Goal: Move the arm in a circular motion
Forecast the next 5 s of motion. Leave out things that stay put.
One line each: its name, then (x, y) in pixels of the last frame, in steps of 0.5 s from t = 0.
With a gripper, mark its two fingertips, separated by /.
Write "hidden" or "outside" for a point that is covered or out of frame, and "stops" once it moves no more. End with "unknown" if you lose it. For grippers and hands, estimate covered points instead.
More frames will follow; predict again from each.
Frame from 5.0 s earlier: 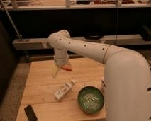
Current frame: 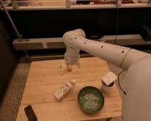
robot's right gripper: (77, 69)/(63, 75) (85, 61)/(71, 64) (96, 59)/(81, 61) (103, 74)/(85, 74) (101, 81)/(82, 82) (94, 74)/(76, 76) (90, 74)/(72, 77) (87, 73)/(69, 77) (85, 73)/(68, 77) (86, 69)/(69, 72) (92, 58)/(78, 59)

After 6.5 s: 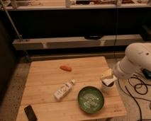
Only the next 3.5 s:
robot's right gripper: (121, 84)/(101, 79) (109, 96)/(88, 93) (86, 89)/(65, 90) (68, 73)/(49, 77) (70, 62)/(53, 64) (85, 63)/(69, 63) (96, 65)/(80, 64) (90, 68)/(74, 68)

